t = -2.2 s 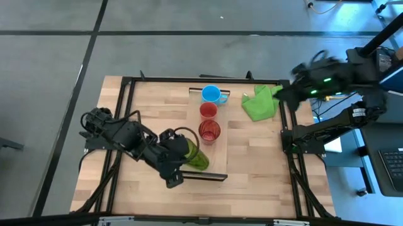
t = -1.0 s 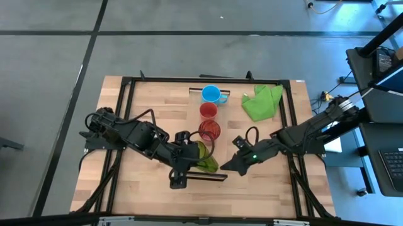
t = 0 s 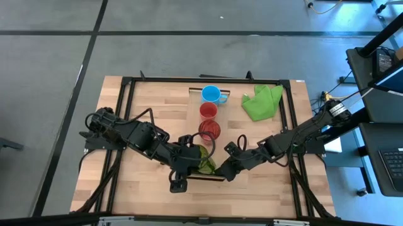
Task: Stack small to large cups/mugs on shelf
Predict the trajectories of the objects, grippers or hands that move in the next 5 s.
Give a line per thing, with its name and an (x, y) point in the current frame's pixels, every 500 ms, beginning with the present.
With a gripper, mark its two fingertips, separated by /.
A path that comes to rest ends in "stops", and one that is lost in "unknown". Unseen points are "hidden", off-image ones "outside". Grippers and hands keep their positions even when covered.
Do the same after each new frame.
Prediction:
green glass tumbler: (202, 160) hidden hidden hidden hidden (153, 135) (156, 140) (157, 143) (158, 145) stops
robot's left gripper: (198, 170)/(198, 172) (199, 170)/(198, 173) (200, 164)/(200, 167) (168, 114)/(170, 115) (146, 112)/(148, 112) (145, 114)/(147, 115) (147, 124)/(148, 124) (149, 124)/(151, 125) (153, 128)/(154, 129) (154, 130)/(155, 130) (153, 133)/(155, 134)
robot's right gripper: (214, 172)/(214, 172) (214, 171)/(214, 171) (213, 170)/(213, 170) (216, 173)/(217, 173) (227, 161)/(227, 161) (226, 161)/(227, 161) (226, 166)/(226, 166) (225, 200)/(225, 200) (217, 204)/(217, 204) (218, 206)/(218, 206) (219, 208)/(219, 208)

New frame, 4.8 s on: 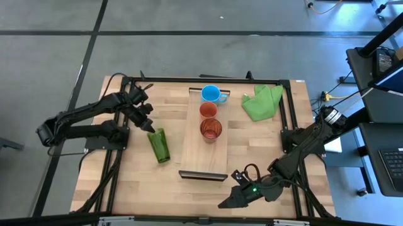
green glass tumbler: (159, 146) (159, 148) (160, 148) (161, 156) (163, 169) (166, 172) (166, 174) (167, 177) stops
robot's left gripper: (154, 132)/(155, 132) (154, 136)/(155, 138) (164, 132)/(164, 133) (157, 139)/(158, 140) (157, 152)/(158, 153) (161, 154)/(162, 155) (155, 162)/(156, 164) (153, 168)/(154, 170) (151, 173)/(151, 175) (154, 176)/(154, 178) (154, 176)/(154, 178)
robot's right gripper: (219, 208)/(219, 208) (219, 208)/(219, 208) (219, 208)/(219, 208) (219, 208)/(219, 208) (217, 206)/(217, 206) (211, 215)/(211, 215) outside (191, 203)/(191, 203) (183, 207)/(183, 207) (184, 195)/(185, 195) (185, 195)/(185, 195)

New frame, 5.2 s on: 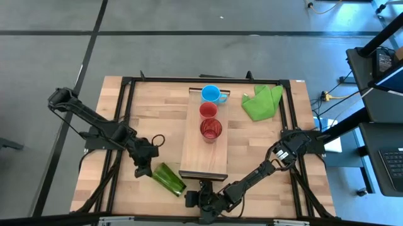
robot's left gripper: (152, 175)/(152, 177) (151, 164)/(151, 164) (157, 173)/(157, 173) (164, 177)/(164, 177) (167, 180)/(167, 180) (174, 189)/(174, 189) (178, 196)/(178, 196) (179, 194)/(179, 194) (164, 179)/(164, 180) (158, 175)/(158, 179) (165, 172)/(165, 176)
robot's right gripper: (185, 196)/(185, 196) (184, 195)/(184, 195) (183, 193)/(184, 193) (184, 193)/(184, 193) (183, 201)/(183, 201) (184, 201)/(184, 201) (183, 200)/(184, 200) (184, 202)/(184, 202) (183, 204)/(185, 203) (173, 205)/(177, 201) (175, 218)/(180, 212)

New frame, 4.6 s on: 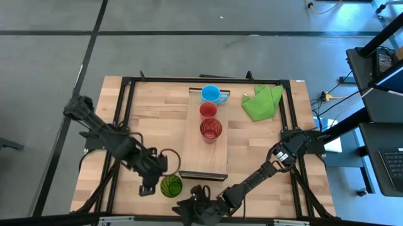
green glass tumbler: (171, 186) (171, 186) (170, 186) (170, 186) (172, 177) (176, 165) (184, 155) (195, 149) (200, 150) (201, 152) (201, 154)
robot's left gripper: (158, 177)/(158, 181) (166, 171)/(166, 175) (170, 173)/(170, 176) (170, 173)/(170, 177) (168, 177)/(168, 178) (162, 165)/(162, 165) (181, 139)/(181, 140) (193, 135)/(193, 135) (194, 137)/(194, 137) (197, 141)/(197, 141) (197, 143)/(197, 143)
robot's right gripper: (172, 208)/(176, 203) (176, 219)/(180, 212) (176, 218)/(181, 212) (177, 218)/(182, 211) (180, 217)/(185, 211) (188, 220)/(192, 214) (198, 207)/(201, 204) (213, 191)/(215, 189) (223, 171)/(223, 171) (223, 162)/(223, 162) (214, 163)/(214, 163)

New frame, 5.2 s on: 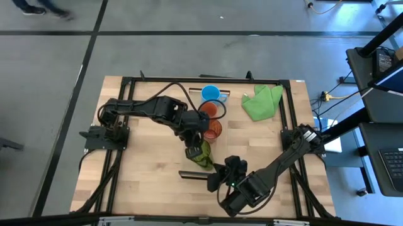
robot's left gripper: (198, 143)/(198, 143) (201, 143)/(201, 143) (204, 145)/(205, 147) (203, 143)/(203, 145) (203, 145)/(204, 148) (201, 143)/(201, 146) (202, 143)/(202, 145) (190, 137)/(190, 140) (181, 136)/(182, 138) (189, 146)/(190, 148) (192, 150)/(193, 153)
robot's right gripper: (214, 164)/(214, 164) (213, 166)/(213, 166) (213, 167)/(213, 167) (213, 171)/(213, 171) (212, 171)/(213, 171) (212, 171)/(213, 171) (212, 171)/(213, 171) (215, 172)/(215, 172) (222, 171)/(222, 171) (221, 169)/(222, 169) (220, 166)/(220, 166)

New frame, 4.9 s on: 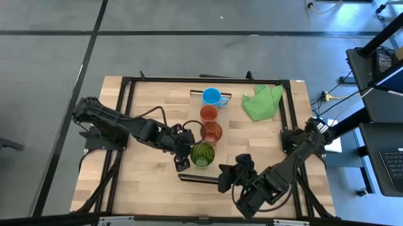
robot's left gripper: (192, 149)/(192, 152) (197, 151)/(198, 153) (193, 151)/(193, 153) (190, 141)/(191, 143) (192, 136)/(193, 138) (182, 133)/(182, 135) (187, 128)/(187, 130) (189, 125)/(189, 126) (189, 125)/(189, 126) (190, 124)/(190, 126) (187, 121)/(188, 123)
robot's right gripper: (220, 166)/(220, 166) (220, 167)/(220, 167) (216, 168)/(216, 168) (225, 160)/(225, 160) (235, 143)/(235, 143) (238, 143)/(238, 143) (230, 132)/(230, 132) (222, 134)/(222, 134) (218, 137)/(218, 137) (216, 138)/(216, 138) (224, 125)/(224, 125)

